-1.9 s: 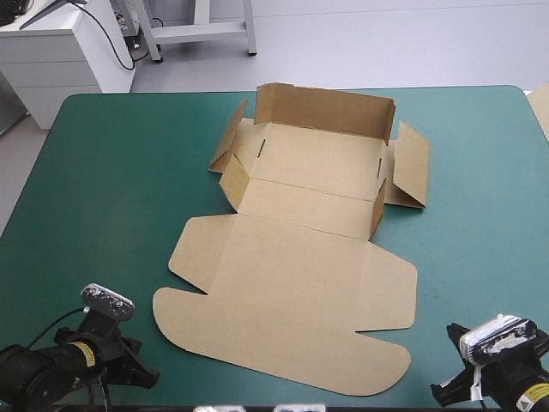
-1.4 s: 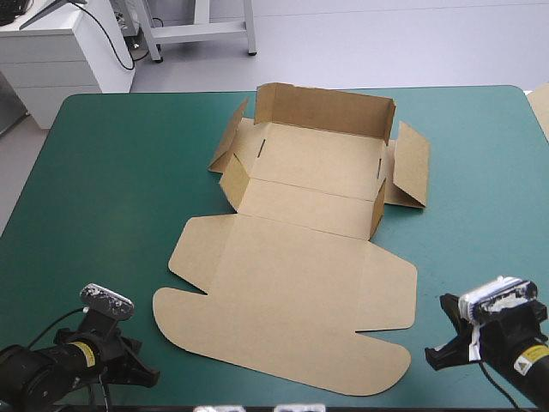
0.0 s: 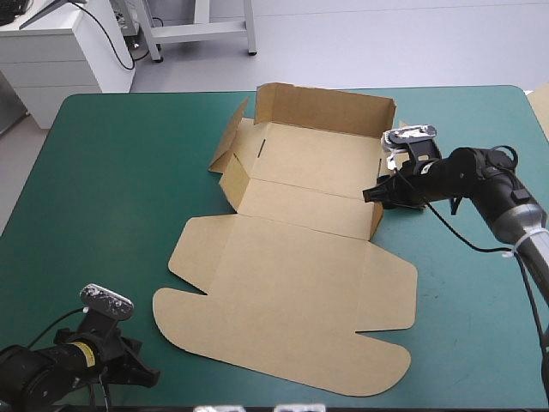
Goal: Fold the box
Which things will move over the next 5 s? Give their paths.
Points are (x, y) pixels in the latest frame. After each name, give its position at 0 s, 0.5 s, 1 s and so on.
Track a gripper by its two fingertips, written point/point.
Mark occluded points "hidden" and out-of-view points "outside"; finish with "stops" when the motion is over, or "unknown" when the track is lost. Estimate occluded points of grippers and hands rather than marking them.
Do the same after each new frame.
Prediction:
brown cardboard box: (300, 244) (300, 244) (300, 244) (293, 244) (329, 250) (327, 249) (318, 247) (305, 259) (305, 266) stops
right gripper: (377, 182)/(383, 180) (361, 197)/(400, 195) (358, 207)/(397, 208) (371, 206)/(381, 206) (369, 179)/(373, 175) (342, 167)/(345, 162) (312, 159)/(313, 154) (300, 176)/(301, 171) (296, 178)/(298, 171) (288, 180)/(297, 149) (317, 160)/(329, 136)

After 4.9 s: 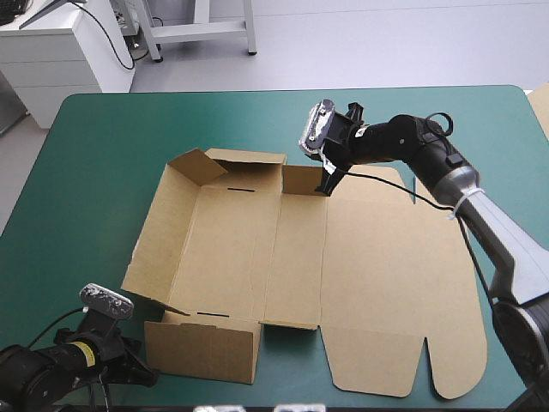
left gripper: (127, 341)/(131, 343) (125, 336)/(130, 338) (114, 290)/(118, 293) (135, 220)/(140, 223) (114, 186)/(118, 190) (67, 184)/(101, 194) (89, 210)/(147, 225) (124, 241)/(169, 253) (140, 247)/(174, 257) (146, 251)/(168, 259) (154, 240)/(163, 244)
right gripper: (305, 157)/(314, 133) (359, 171)/(376, 148) (398, 199)/(420, 178) (445, 249)/(472, 231) (463, 261)/(493, 246) (460, 265)/(490, 249) (456, 267)/(486, 252) stops

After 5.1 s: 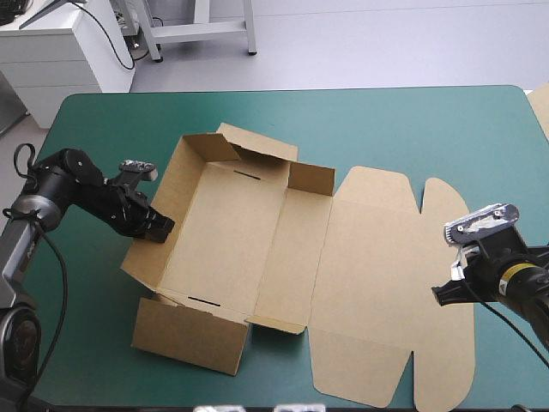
brown cardboard box: (301, 264) (299, 263) (299, 260) (304, 262) (302, 276) (300, 288) (300, 288) (300, 288) (300, 288) (298, 289) (296, 289)
left gripper: (157, 236)/(162, 239) (208, 189)/(212, 194) (256, 147)/(260, 153) (267, 152)/(270, 158) (265, 167)/(266, 174) (262, 181)/(262, 187) (263, 183)/(263, 189) (264, 183)/(264, 189) (264, 183)/(264, 189) (267, 182)/(267, 188) (270, 180)/(269, 187)
right gripper: (456, 264)/(486, 249) (454, 260)/(485, 246) (453, 256)/(485, 243) (454, 246)/(486, 233) (455, 228)/(487, 217) (447, 200)/(482, 190) (413, 139)/(450, 131) (408, 125)/(443, 119) (386, 142)/(421, 137) (384, 154)/(419, 150) (383, 166)/(418, 162)

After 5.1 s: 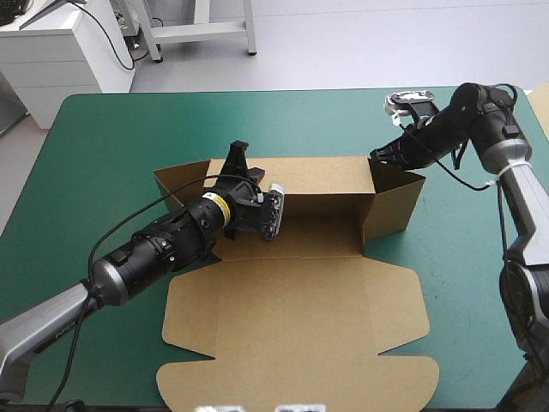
right gripper: (383, 168)/(418, 165) (386, 171)/(419, 167) (385, 182)/(415, 174) (379, 204)/(400, 191) (376, 215)/(386, 204) (372, 221)/(382, 209) (360, 222)/(369, 211) (348, 233)/(357, 220) (362, 187)/(373, 175) (404, 112)/(411, 105) (400, 133)/(410, 125)

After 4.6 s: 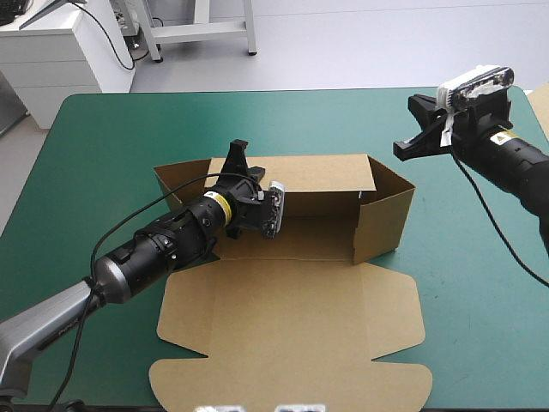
brown cardboard box: (291, 290) (290, 290) (290, 290) (290, 290) (288, 290) (288, 290) (288, 290) (290, 289) (294, 288) (302, 291) (304, 288)
left gripper: (270, 179)/(269, 185) (270, 179)/(269, 185) (270, 179)/(269, 185) (270, 179)/(269, 185) (270, 179)/(269, 185) (270, 179)/(269, 185) (270, 179)/(269, 185) (270, 179)/(269, 185) (269, 179)/(269, 187) (277, 181)/(276, 219) (289, 196)/(285, 237)
right gripper: (408, 104)/(415, 97) (399, 136)/(409, 128) (389, 169)/(403, 160) (380, 200)/(394, 191) (373, 221)/(380, 214) (369, 238)/(380, 224) (349, 234)/(376, 210) (352, 219)/(379, 200) (353, 213)/(370, 202) (352, 208)/(360, 204) (355, 206)/(362, 202)

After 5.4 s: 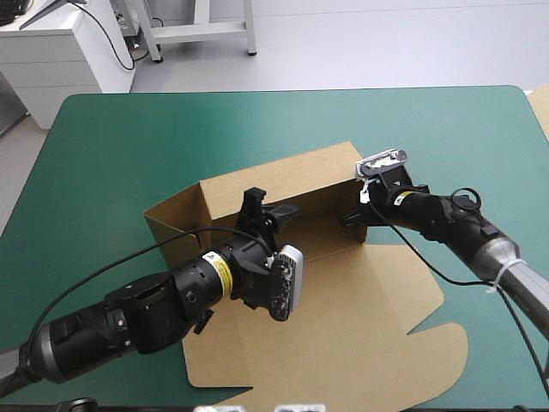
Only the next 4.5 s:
brown cardboard box: (306, 286) (306, 286) (307, 286) (309, 286) (320, 285) (332, 279) (329, 272) (327, 268) (327, 268) (332, 268)
left gripper: (299, 209)/(292, 251) (298, 202)/(292, 244) (190, 151)/(206, 176) (82, 127)/(115, 132) (54, 140)/(89, 143) (56, 140)/(90, 144) (58, 142)/(92, 147) stops
right gripper: (358, 204)/(365, 201) (358, 204)/(365, 201) (358, 204)/(365, 201) (359, 205)/(366, 202) (369, 201)/(376, 198) (376, 187)/(384, 184) (360, 169)/(374, 167) (353, 166)/(369, 163) (357, 179)/(371, 174) (365, 182)/(375, 177)

